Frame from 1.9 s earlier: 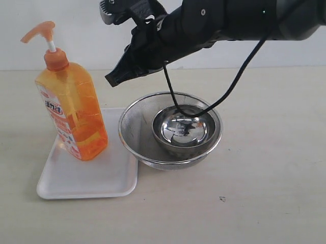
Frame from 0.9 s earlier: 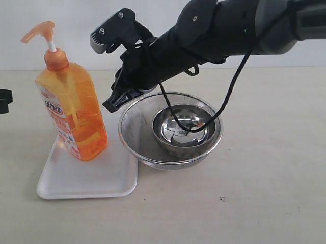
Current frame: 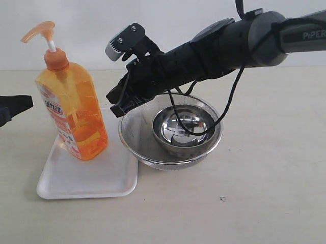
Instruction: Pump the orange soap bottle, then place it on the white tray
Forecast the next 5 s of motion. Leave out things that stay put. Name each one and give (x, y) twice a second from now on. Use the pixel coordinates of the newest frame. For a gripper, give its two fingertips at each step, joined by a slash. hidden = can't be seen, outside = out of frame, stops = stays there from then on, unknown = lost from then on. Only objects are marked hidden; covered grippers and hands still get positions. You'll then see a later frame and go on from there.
robot's left gripper: (29, 100)/(30, 101) (31, 96)/(33, 97) (40, 98)/(41, 98) (39, 98)/(40, 98) (39, 97)/(40, 98) (38, 96)/(39, 96) (37, 91)/(38, 91) (53, 103)/(54, 103) (51, 96)/(52, 96) (53, 99)/(54, 100) (49, 98)/(50, 98)
robot's right gripper: (111, 97)/(111, 96) (108, 92)/(108, 91) (105, 93)/(105, 93) (102, 83)/(102, 83) (100, 81)/(100, 81) (96, 90)/(96, 90) (95, 94)/(95, 94) (97, 99)/(97, 99) (93, 109)/(93, 109) (96, 107)/(96, 107) (99, 106)/(99, 106)

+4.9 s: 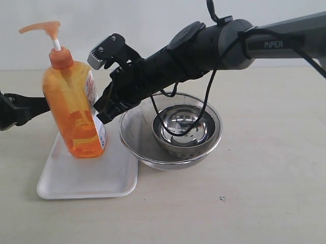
robot's left gripper: (51, 102)/(53, 102) (30, 75)/(32, 75) (11, 42)/(13, 43) (7, 35)/(9, 35) (6, 31)/(8, 31) (6, 31)/(8, 31) (7, 30)/(8, 31) stops
robot's right gripper: (99, 106)/(99, 106) (102, 97)/(102, 97) (104, 70)/(104, 70) (90, 63)/(103, 50) (59, 57)/(80, 42) (51, 61)/(77, 43) (51, 67)/(80, 47) (51, 63)/(80, 45) (45, 63)/(75, 46) (51, 65)/(71, 54) (54, 63)/(70, 54)

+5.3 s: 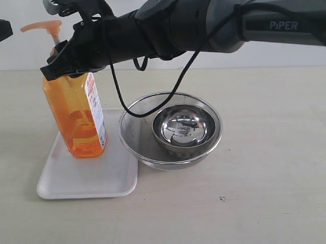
robot's left gripper: (7, 26)/(8, 26) (11, 19)/(12, 19) (19, 21)/(20, 21) (23, 25)/(24, 25) (22, 24)/(24, 24) (25, 28)/(26, 28) (27, 28)/(28, 28) (29, 27)/(30, 28) (26, 30)/(27, 30) (28, 28)/(29, 29) (37, 32)/(38, 32)

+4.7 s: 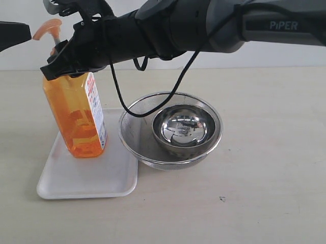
robot's left gripper: (26, 29)/(28, 30) (36, 33)/(37, 34) (30, 36)/(31, 36) (30, 36)/(31, 36) (21, 34)/(23, 34) outside/(0, 25) (1, 29)/(2, 29) stops
robot's right gripper: (54, 63)/(70, 54) (54, 63)/(70, 54) (54, 63)/(70, 54) (46, 67)/(76, 51) (49, 63)/(77, 44) (74, 75)/(99, 52) (141, 54)/(154, 38) (213, 42)/(213, 42) (209, 39)/(209, 39) (214, 45)/(214, 45) (214, 45)/(214, 45)

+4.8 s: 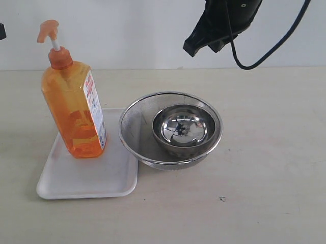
robot's right gripper: (214, 45)/(214, 45) (215, 44)/(215, 44) (189, 21)/(190, 21) (261, 15)/(261, 15) outside outside outside outside outside outside outside

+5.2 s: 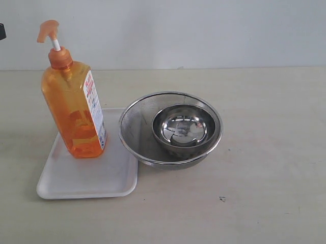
robot's left gripper: (1, 29)/(3, 29) (1, 29)/(3, 29) (1, 29)/(3, 29) (1, 29)/(3, 29) (1, 29)/(3, 29) (1, 29)/(3, 29) (1, 28)/(2, 28) outside outside stops

